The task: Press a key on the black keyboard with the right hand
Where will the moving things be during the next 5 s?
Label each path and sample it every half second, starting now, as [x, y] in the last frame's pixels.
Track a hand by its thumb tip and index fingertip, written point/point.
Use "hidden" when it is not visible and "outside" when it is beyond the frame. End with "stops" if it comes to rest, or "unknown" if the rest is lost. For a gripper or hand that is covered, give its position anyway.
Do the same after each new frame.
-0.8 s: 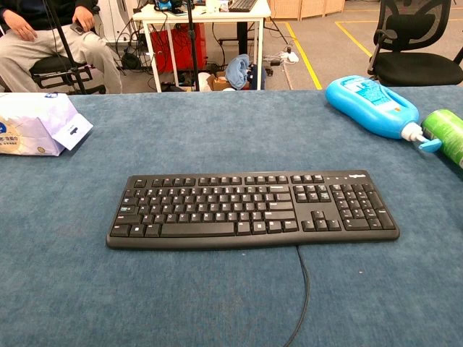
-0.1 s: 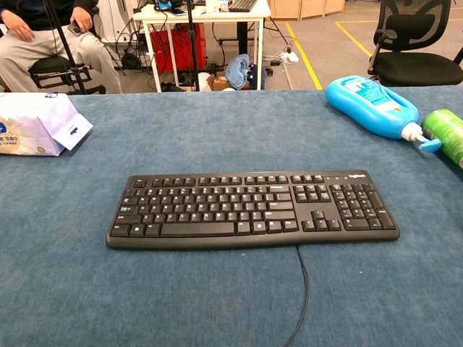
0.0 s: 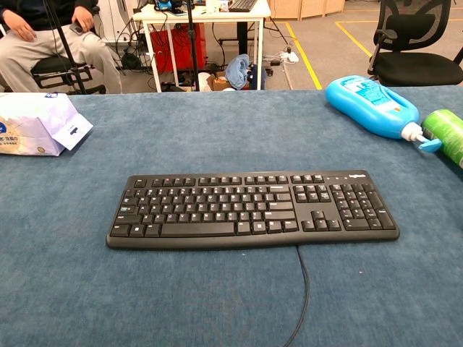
white and black robot hand: outside outside outside [452, 166]/[392, 114] [402, 227]/[341, 180] [372, 249]/[314, 206] [359, 251]/[307, 212] [352, 253]/[304, 218] [348, 257]/[304, 225] [348, 259]/[304, 227] [363, 229]/[318, 195]

